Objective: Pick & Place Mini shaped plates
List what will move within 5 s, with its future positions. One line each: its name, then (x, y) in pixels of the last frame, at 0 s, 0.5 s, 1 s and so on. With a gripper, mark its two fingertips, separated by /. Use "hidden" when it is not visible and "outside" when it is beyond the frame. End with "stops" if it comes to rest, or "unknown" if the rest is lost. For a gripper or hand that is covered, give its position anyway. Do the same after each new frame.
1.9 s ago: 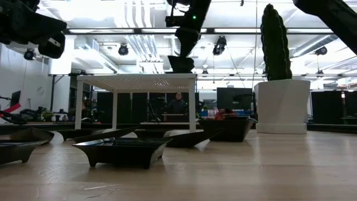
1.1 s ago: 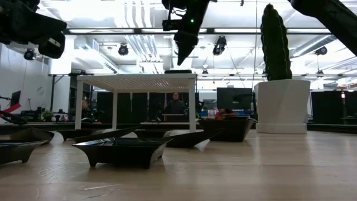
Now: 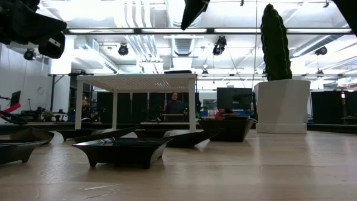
robot's right gripper: (182, 29)/(182, 29) (183, 11)/(183, 11) (197, 26)/(197, 26) (215, 60)/(215, 60) (208, 82)/(214, 84) (211, 98)/(216, 99) (213, 110)/(217, 111) (218, 119)/(221, 119) (210, 110)/(212, 110) (211, 117)/(216, 117) (216, 124)/(218, 124)

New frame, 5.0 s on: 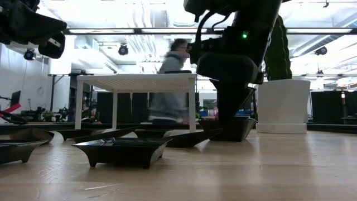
black square mini bowl: (226, 130) (215, 99) (203, 68) (194, 50) (186, 53) (178, 58) (176, 67) (177, 74) stops
robot's right gripper: (216, 124)/(218, 124) (205, 98)/(205, 98) (203, 53)/(203, 53) (191, 40)/(191, 40) (183, 47)/(183, 47) (176, 53)/(176, 53) (174, 61)/(174, 61) (174, 62)/(175, 61) (177, 26)/(178, 26) outside outside

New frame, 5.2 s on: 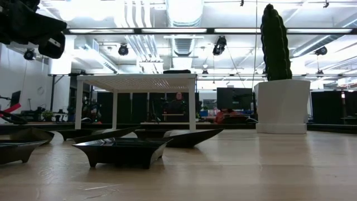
robot's left gripper: (63, 27)/(63, 27) (63, 21)/(63, 21) (71, 3)/(71, 3) (91, 43)/(88, 35) (114, 44)/(112, 33) (125, 52)/(123, 42) (119, 59)/(115, 49) (111, 84)/(106, 78) (116, 110)/(113, 110) (108, 134)/(104, 137) (107, 135)/(105, 139)
robot's right gripper: outside outside (314, 4)/(314, 4) (321, 8)/(321, 8) (320, 12)/(320, 12) outside (344, 22)/(344, 22) stops

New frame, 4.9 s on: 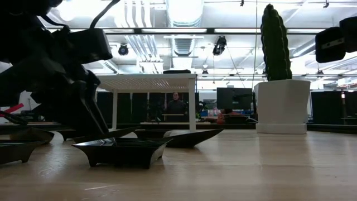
black teardrop mini plate: (104, 136) (104, 136) (107, 131) (113, 102) (119, 73) (123, 51) (126, 57) (149, 65) (168, 71) (169, 73) (170, 75)
robot's left gripper: (108, 135)/(105, 139) (107, 138)/(107, 138) (106, 130)/(106, 130) (119, 82)/(119, 82) (116, 57)/(116, 57) (121, 46)/(121, 46) (124, 53)/(124, 53) (150, 65)/(150, 65) (169, 69)/(169, 69) (170, 71)/(170, 71) (170, 72)/(170, 72)

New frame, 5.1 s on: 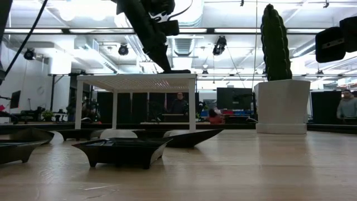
black teardrop mini plate: (186, 139) (186, 139) (186, 139) (186, 139) (186, 139) (186, 139) (186, 139) (186, 139) (186, 139) (186, 139) (184, 126)
robot's left gripper: (170, 72)/(170, 72) (170, 69)/(171, 70) (169, 56)/(169, 55) (179, 48)/(176, 46) (172, 70)/(167, 69) (190, 110)/(186, 112) (188, 129)/(183, 132) (188, 132)/(184, 136) (187, 138)/(183, 143) (189, 138)/(186, 142) (187, 138)/(187, 138)

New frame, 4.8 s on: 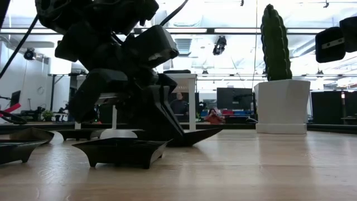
black teardrop mini plate: (185, 138) (182, 107) (165, 50) (161, 56) (168, 70) (169, 70) hidden hidden hidden hidden hidden
robot's left gripper: (187, 141)/(187, 141) (186, 115)/(186, 115) (166, 49)/(166, 49) (163, 53)/(163, 53) (168, 67)/(168, 67) (169, 68)/(169, 68) (169, 68)/(169, 68) (166, 55)/(167, 54) (142, 58)/(140, 57) (73, 87)/(61, 86) (33, 116)/(15, 117)

